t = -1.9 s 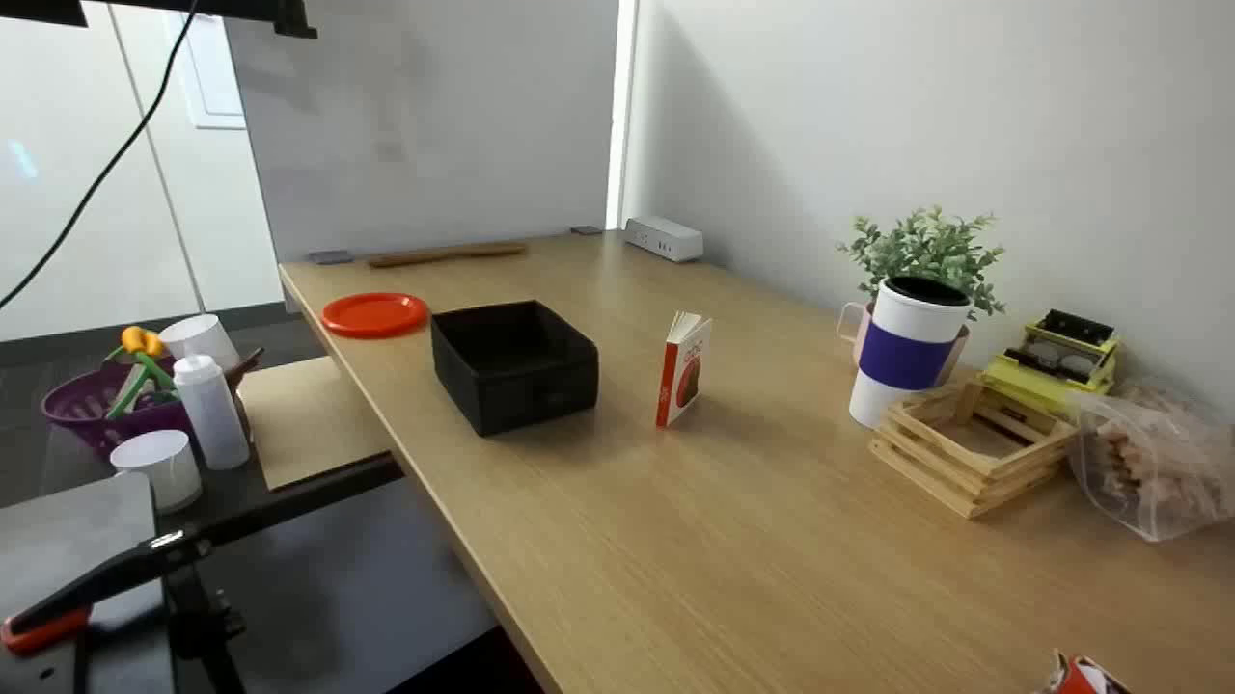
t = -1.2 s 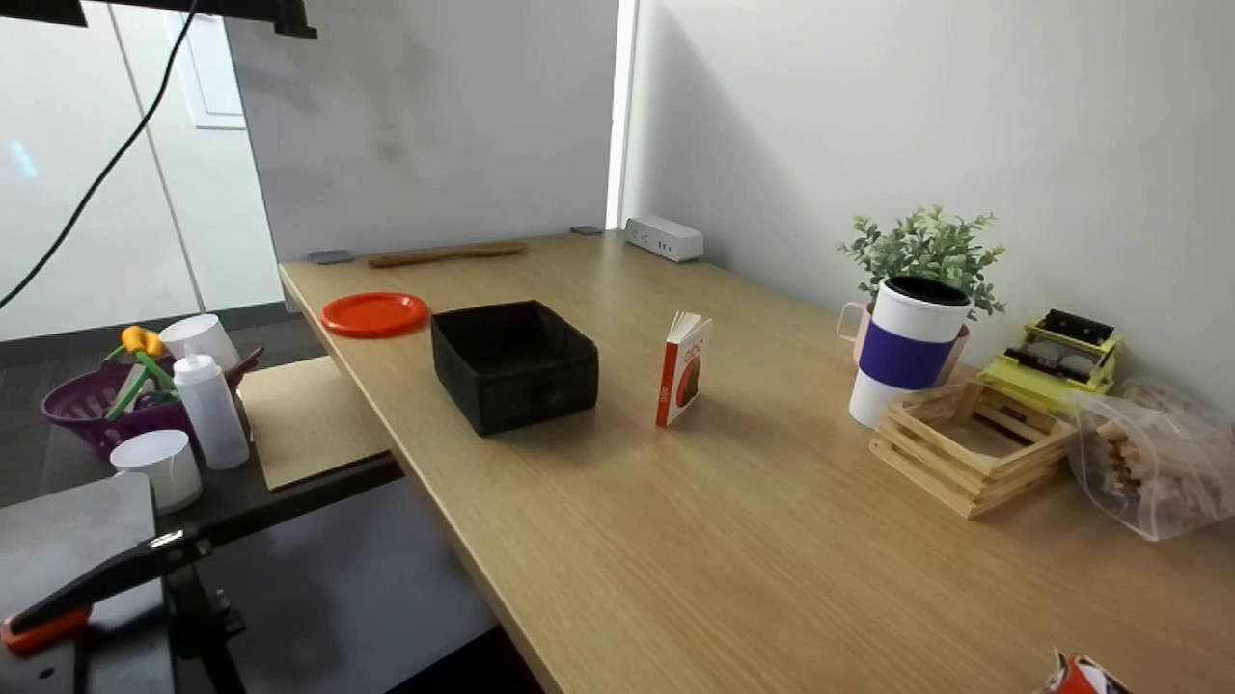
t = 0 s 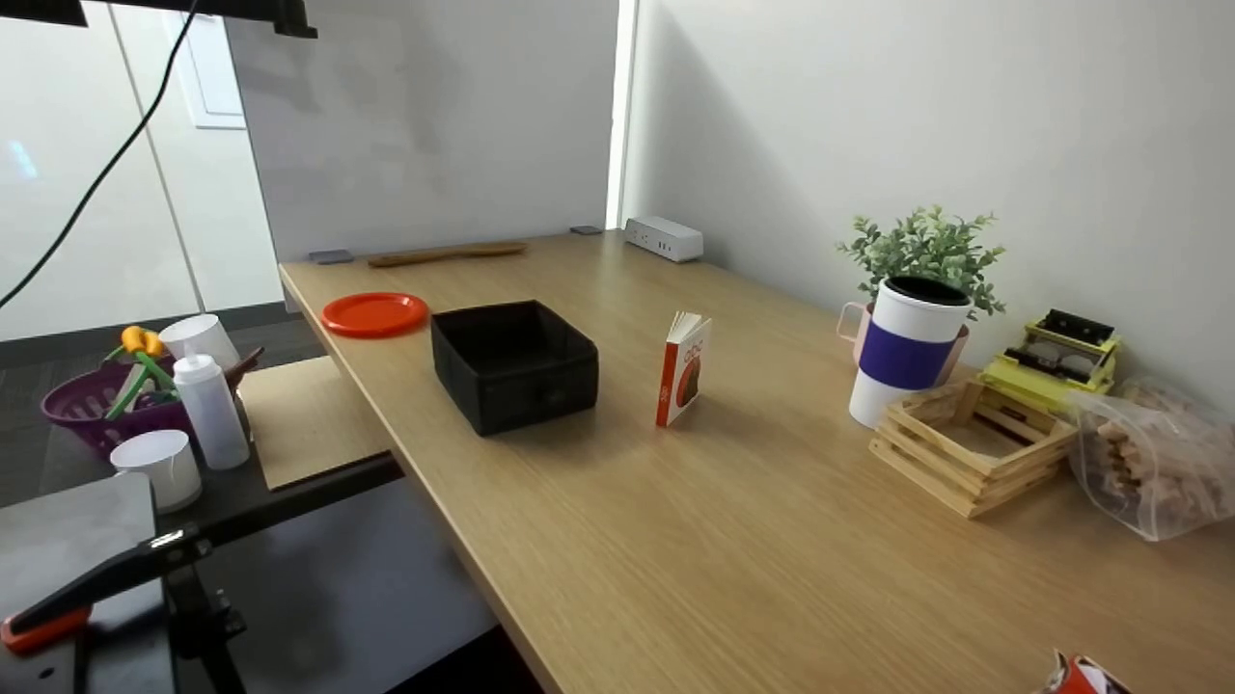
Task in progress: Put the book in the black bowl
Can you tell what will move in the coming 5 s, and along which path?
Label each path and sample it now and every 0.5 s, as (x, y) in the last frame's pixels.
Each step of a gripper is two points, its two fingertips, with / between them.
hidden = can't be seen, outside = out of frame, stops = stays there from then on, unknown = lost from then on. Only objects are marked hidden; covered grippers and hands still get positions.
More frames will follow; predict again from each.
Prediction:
gripper: outside outside (649, 104)/(588, 91) (660, 159)/(602, 139) (670, 189)/(600, 177) (720, 232)/(624, 218) (724, 229)/(631, 212) (721, 247)/(642, 220) (720, 294)/(644, 265) (720, 293)/(643, 264) (705, 296)/(635, 266)

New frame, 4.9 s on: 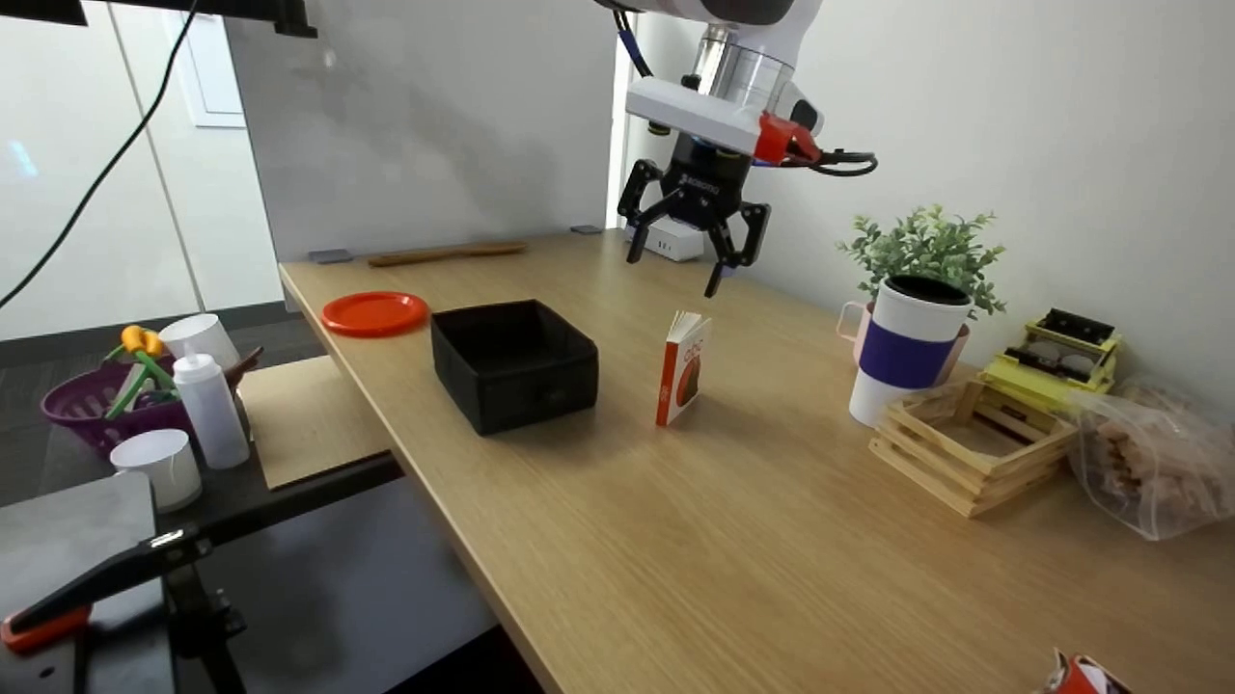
white and red abc book: (681, 368) (681, 368) (681, 368) (681, 368) (681, 368) (681, 368) (681, 368) (679, 368) (668, 368) (673, 359) (653, 332)
gripper: (708, 296)/(637, 266) (705, 299)/(644, 269) (745, 292)/(685, 265) (739, 310)/(671, 282) (731, 331)/(654, 303) (709, 340)/(636, 311) (701, 353)/(630, 324) (697, 360)/(638, 335) (679, 359)/(657, 349) (685, 351)/(675, 346) (700, 323)/(691, 318)

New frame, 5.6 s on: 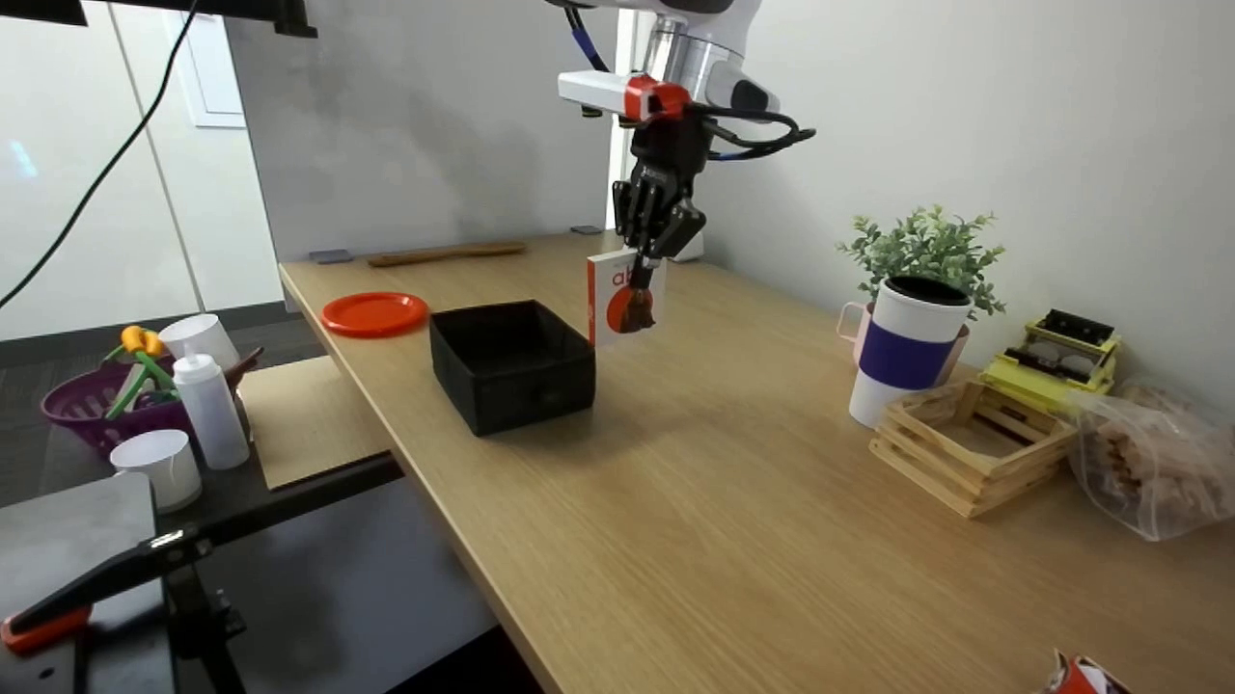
white and red abc book: (627, 297) (617, 288) (606, 280) (593, 272) (580, 264) (527, 250) (432, 241) (431, 244) (450, 256) (465, 276) (461, 283)
black rectangular bowl: (511, 364) (510, 364) (503, 365) (486, 366) (470, 368) stops
gripper: (639, 288)/(632, 284) (647, 263)/(640, 259) (598, 285)/(593, 280) (577, 293)/(572, 289) (594, 260)/(589, 255) (538, 243)/(533, 237) (447, 238)/(442, 230) (446, 239)/(442, 231) (463, 253)/(459, 245) (480, 277)/(477, 269) (474, 286)/(472, 278)

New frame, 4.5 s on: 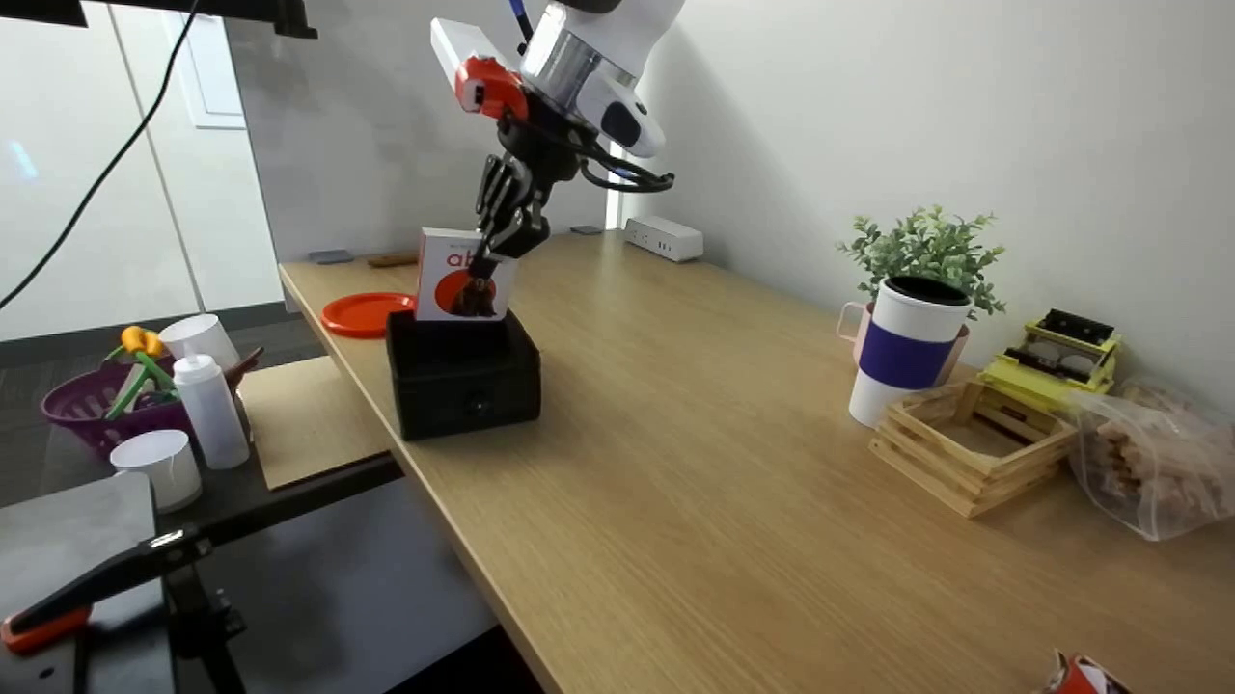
white and red abc book: (465, 276) (461, 283) (477, 308) (500, 328) (518, 330) (522, 321) (518, 321) (514, 343) (509, 365) (508, 381) (515, 383)
black rectangular bowl: (463, 368) (463, 368) (463, 368) (473, 371) (484, 374) (488, 374) (489, 375) (493, 384) (497, 393) stops
gripper: (480, 275)/(477, 268) (474, 285)/(472, 277) (483, 308)/(482, 300) (516, 339)/(516, 332) (534, 334)/(533, 327) (536, 324)/(535, 318) (533, 321)/(532, 316) (531, 353)/(527, 349) (539, 360)/(534, 356) (558, 350)/(538, 340) (575, 337)/(538, 318)

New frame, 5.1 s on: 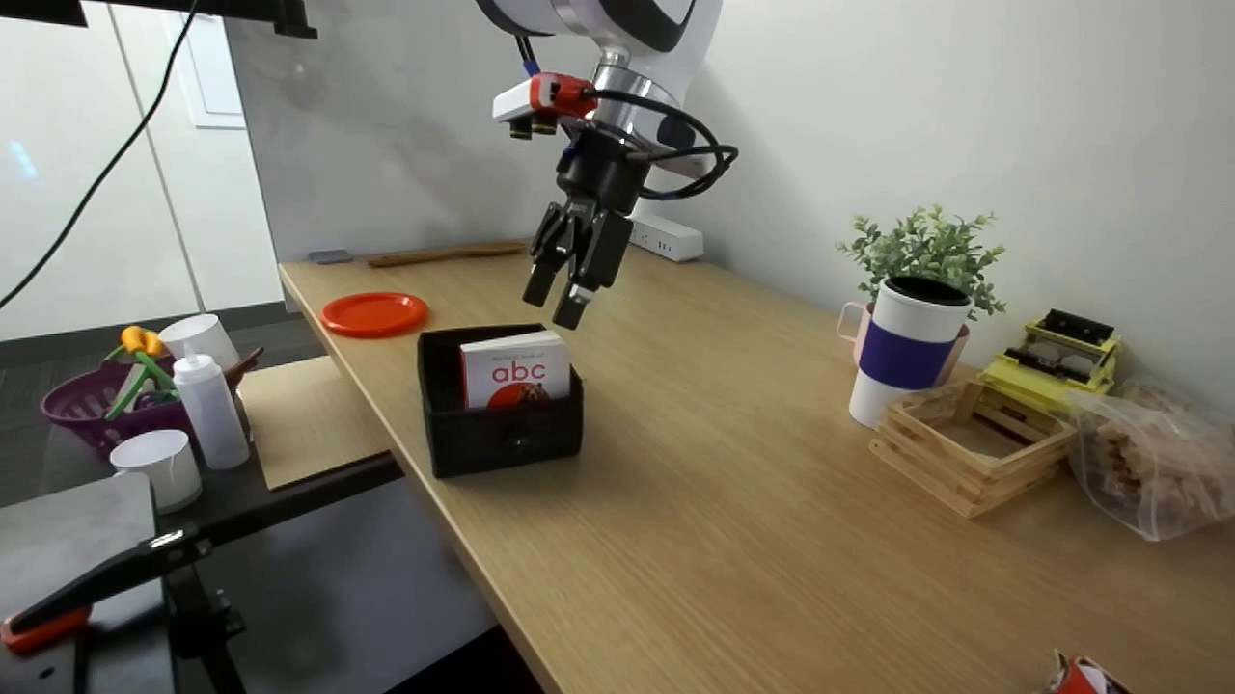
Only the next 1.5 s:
gripper: (566, 328)/(534, 307) (505, 256)/(498, 225) stops

